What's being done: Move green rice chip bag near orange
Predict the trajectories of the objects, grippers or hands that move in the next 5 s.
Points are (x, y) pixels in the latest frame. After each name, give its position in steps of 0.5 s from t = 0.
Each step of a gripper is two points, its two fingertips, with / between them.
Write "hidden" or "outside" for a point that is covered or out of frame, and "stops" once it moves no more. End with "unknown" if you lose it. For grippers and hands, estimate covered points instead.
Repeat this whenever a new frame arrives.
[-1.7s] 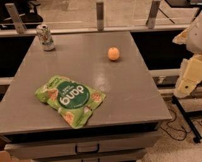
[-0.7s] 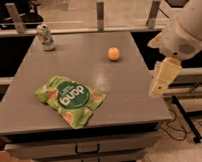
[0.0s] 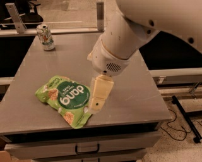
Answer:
green rice chip bag: (71, 100) (71, 100) (71, 100) (71, 100) (71, 100) (73, 99) (80, 92) (89, 83) (96, 79) (118, 64) (136, 55)
robot gripper: (93, 112)/(88, 58) (90, 111)/(87, 58) (78, 111)/(80, 62) (62, 111)/(70, 68) (47, 110)/(61, 74) (56, 102)/(64, 83) (66, 90)/(71, 79) (76, 80)/(80, 70) (83, 77)/(87, 66) (105, 63)/(108, 54) (122, 54)/(124, 46)

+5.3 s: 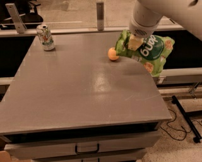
green rice chip bag: (146, 51) (148, 53) (149, 56) (150, 60) (151, 61) (149, 61) (147, 63) stops
robot gripper: (131, 50)/(133, 42) (134, 52)/(135, 44) (136, 56)/(137, 48) (137, 59)/(139, 51) (138, 60)/(139, 53) (134, 67)/(138, 48) (129, 74)/(134, 43) (127, 76)/(132, 44) (125, 75)/(130, 43) (126, 71)/(132, 40) (132, 63)/(140, 32)

